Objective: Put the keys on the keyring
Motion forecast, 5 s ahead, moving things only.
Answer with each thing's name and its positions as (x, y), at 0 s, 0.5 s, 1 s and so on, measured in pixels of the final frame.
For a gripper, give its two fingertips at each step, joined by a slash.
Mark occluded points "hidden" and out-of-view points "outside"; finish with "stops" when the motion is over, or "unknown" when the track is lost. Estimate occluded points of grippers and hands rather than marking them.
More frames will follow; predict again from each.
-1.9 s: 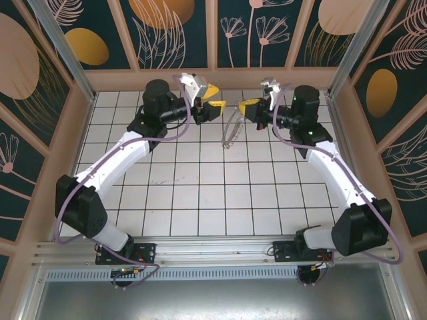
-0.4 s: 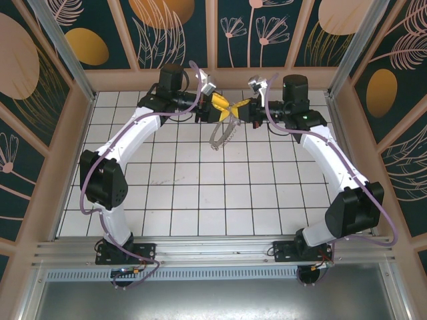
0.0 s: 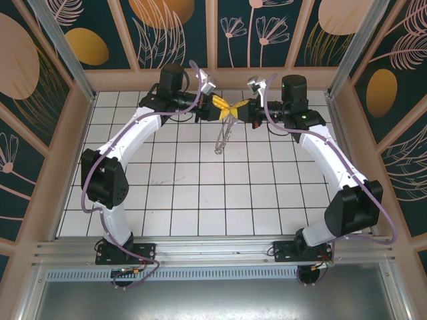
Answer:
robot's right gripper: (231, 110)/(231, 110) (231, 110)/(231, 110) (231, 109)/(231, 109) (231, 109)/(231, 109) (231, 110)/(231, 110) (239, 105)/(243, 100) (245, 123)/(251, 118) (234, 122)/(240, 117) (230, 119)/(233, 116) (230, 121)/(230, 121) (222, 123)/(223, 122)

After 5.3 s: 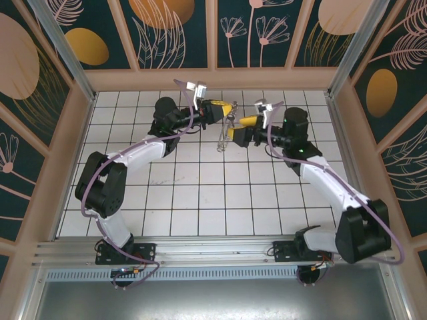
robot's right gripper: (229, 130)/(240, 121) (250, 113)/(271, 114) (249, 103)/(259, 107) (247, 102)/(250, 104) (235, 106)/(237, 108) (231, 108)/(232, 109) (230, 107)/(231, 108) (230, 107)/(231, 107) (236, 103)/(238, 105) (232, 104)/(233, 105) (230, 109)/(230, 109)

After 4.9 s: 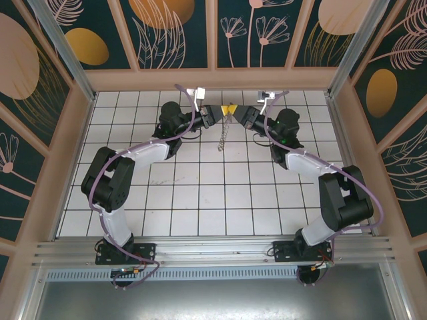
robot's right gripper: (230, 107)/(231, 107) (230, 111)/(230, 111) (239, 110)/(239, 110) (235, 109)/(236, 110) (232, 107)/(233, 108) (235, 107)/(236, 108) (232, 107)/(232, 108) (231, 107)/(232, 108) (242, 106)/(244, 106) (236, 110)/(238, 110) (235, 112)/(237, 112)

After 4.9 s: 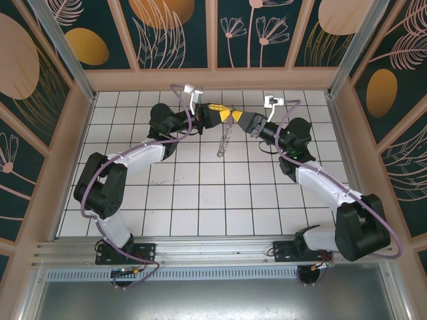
large metal keyring with keys: (226, 132) (228, 133) (228, 134) (227, 131) (226, 127) (224, 125) (223, 123) (225, 118) (228, 111) stops
robot's left gripper: (228, 111)/(228, 111) (229, 111)/(229, 111) (230, 112)/(230, 112) (230, 109)/(230, 109) (229, 103)/(229, 103) (226, 101)/(226, 101) (225, 100)/(225, 100) (222, 99)/(224, 100) (218, 89)/(220, 91) (222, 87)/(224, 88) (224, 88)/(225, 89)
robot's right gripper: (234, 113)/(235, 112) (236, 112)/(238, 112) (232, 112)/(234, 111) (233, 109)/(233, 109) (232, 103)/(232, 103) (229, 100)/(229, 100) (228, 99)/(228, 99) (232, 94)/(232, 94) (234, 89)/(234, 89) stops

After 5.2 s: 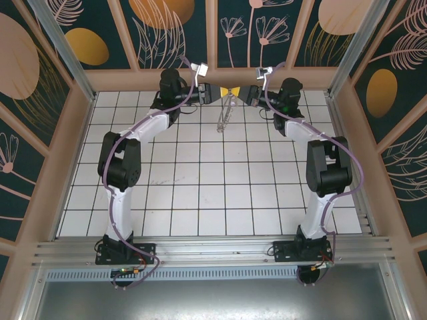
robot's right gripper: (232, 90)/(232, 90) (232, 89)/(232, 90) (231, 88)/(231, 88) (229, 89)/(229, 89) (230, 90)/(230, 90) (230, 93)/(230, 93) (241, 91)/(242, 91) (237, 102)/(240, 102) (231, 104)/(233, 103) (230, 106)/(230, 106) (223, 109)/(223, 109)

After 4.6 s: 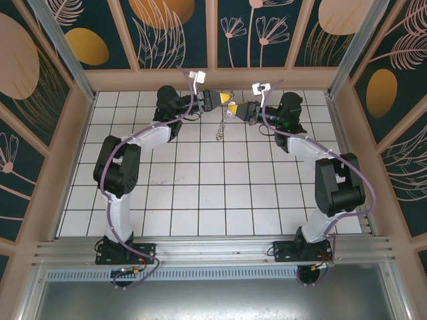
robot's left gripper: (228, 96)/(228, 96) (228, 96)/(228, 96) (227, 94)/(227, 94) (225, 94)/(225, 94) (225, 92)/(225, 92) (225, 92)/(225, 92) (226, 91)/(226, 91) (225, 91)/(225, 91) (217, 86)/(219, 86) (221, 86)/(223, 87) (223, 92)/(225, 92)
robot's right gripper: (230, 107)/(230, 107) (222, 109)/(222, 109) (229, 122)/(232, 122) (242, 100)/(245, 101) (239, 89)/(240, 91) (232, 87)/(233, 88) (229, 89)/(230, 90) (230, 90)/(230, 90) (234, 90)/(234, 90) (232, 95)/(232, 95) (231, 94)/(231, 94)

